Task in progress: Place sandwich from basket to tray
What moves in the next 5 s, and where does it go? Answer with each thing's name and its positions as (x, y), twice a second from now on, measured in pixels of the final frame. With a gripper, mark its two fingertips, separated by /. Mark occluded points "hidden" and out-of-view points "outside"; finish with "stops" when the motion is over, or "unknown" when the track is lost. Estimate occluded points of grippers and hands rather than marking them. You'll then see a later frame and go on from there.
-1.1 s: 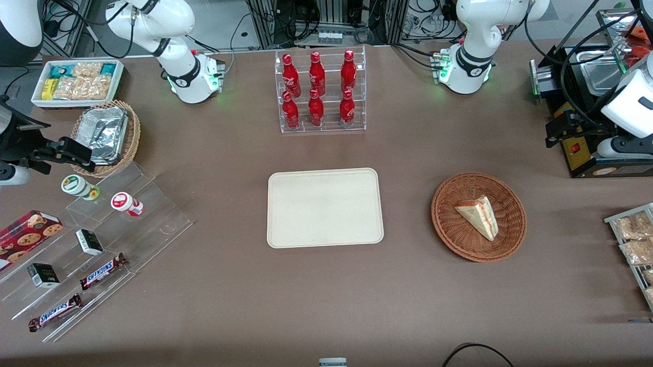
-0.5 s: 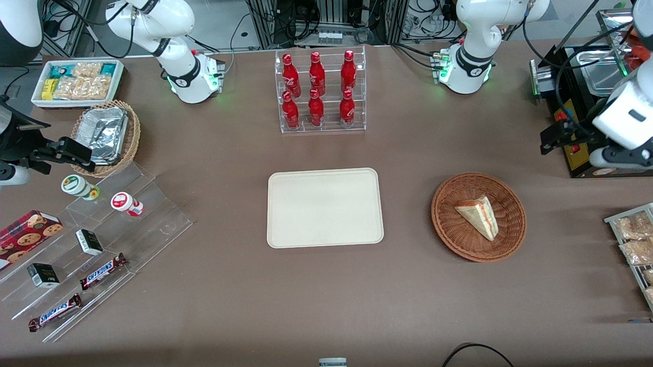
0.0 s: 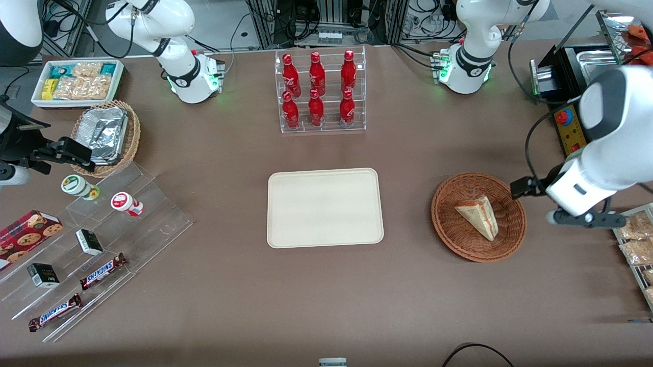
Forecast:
triangular sandwich: (480, 217) (480, 217) (480, 217) (480, 217) (480, 217) (480, 217) (477, 216) (448, 205) (381, 204) (336, 203) (324, 202)
gripper: (515, 196)/(553, 197) (494, 217)/(526, 214) (482, 224)/(505, 209) (474, 214)/(496, 200) (473, 215)/(494, 201) (471, 218)/(487, 206) (479, 213)/(486, 208) (447, 194)/(453, 191) (373, 189)/(380, 188) (331, 191)/(337, 190) (321, 192)/(326, 192)

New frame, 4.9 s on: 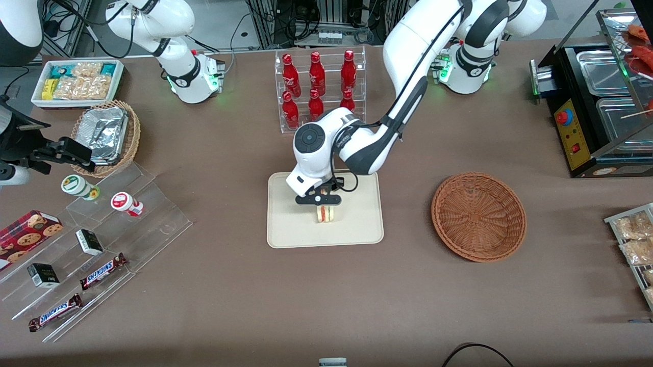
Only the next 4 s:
gripper: (322, 193)/(328, 192) (317, 192)/(325, 192) (305, 191)/(332, 191) (328, 187)/(360, 182) (395, 178)/(431, 172) (480, 165)/(520, 162) (527, 155)/(569, 153) (548, 145)/(591, 143) (549, 142)/(593, 141)

